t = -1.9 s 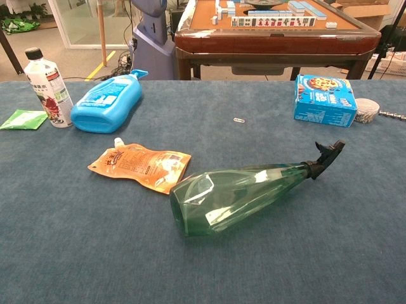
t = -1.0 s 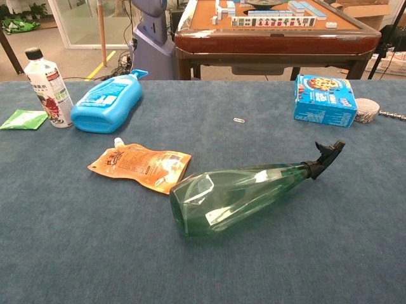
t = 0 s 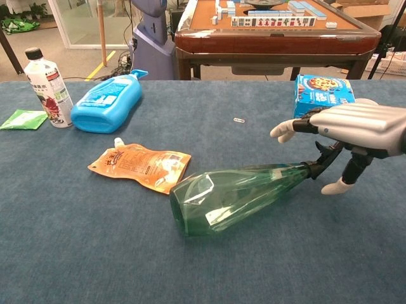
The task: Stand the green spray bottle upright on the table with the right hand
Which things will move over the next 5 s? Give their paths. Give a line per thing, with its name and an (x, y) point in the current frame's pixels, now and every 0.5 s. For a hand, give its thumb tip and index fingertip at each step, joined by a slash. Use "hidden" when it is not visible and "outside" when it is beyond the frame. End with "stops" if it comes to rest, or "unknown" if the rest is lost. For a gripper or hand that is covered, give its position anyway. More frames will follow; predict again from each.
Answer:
green spray bottle: (240, 193) (240, 193) (232, 186) (220, 172) (216, 167) (216, 167) (223, 167) (253, 165) (284, 155) stops
right robot hand: (323, 191)/(271, 134) (326, 187)/(280, 137) (316, 156)/(284, 113) (276, 140)/(246, 94) (235, 154)/(195, 102) (193, 187)/(141, 132) (186, 208)/(133, 159) (235, 210)/(178, 167) (288, 188)/(236, 148) (325, 133)/(282, 89) (346, 116)/(313, 85)

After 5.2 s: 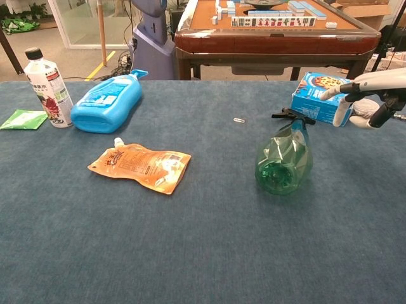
green spray bottle: (285, 155) (285, 155) (261, 164) (261, 165) (257, 165) (266, 157) (283, 140) (289, 131) (289, 135) (289, 135) (291, 143)
right robot hand: (351, 119)/(321, 98) (318, 123)/(294, 105) (268, 123)/(245, 103) (233, 123)/(200, 91) (248, 164)/(194, 128) (290, 184)/(230, 156) (325, 154)/(272, 130) (326, 132)/(280, 99) (297, 124)/(258, 83) (266, 119)/(242, 94) (254, 129)/(234, 111)

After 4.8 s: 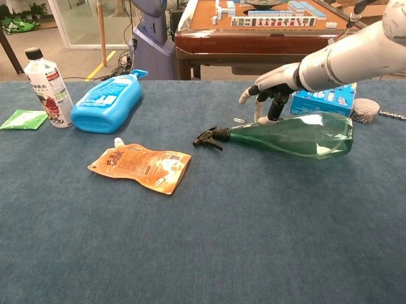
green spray bottle: (289, 135) (293, 156) (285, 155) (286, 157) (287, 158) (287, 156) (293, 158) (281, 148) (274, 132) (265, 109) (257, 96)
right robot hand: (259, 120)/(241, 102) (247, 142)/(223, 123) (252, 153)/(213, 110) (255, 163)/(213, 122) (249, 174)/(215, 140) (247, 176)/(224, 150) (256, 179)/(237, 158) (248, 166)/(229, 145) (243, 134)/(228, 112) (245, 87)/(243, 56) (250, 66)/(250, 39)

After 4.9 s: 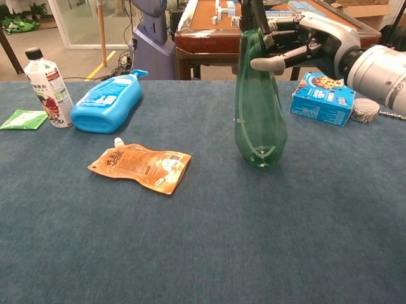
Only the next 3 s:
green spray bottle: (259, 95) (250, 101) (251, 103) (271, 106) (262, 103) stops
right robot hand: (252, 64)/(252, 37) (244, 75)/(241, 46) (247, 85)/(233, 56) (264, 84)/(251, 38) (280, 96)/(270, 50) (324, 100)/(305, 40) outside

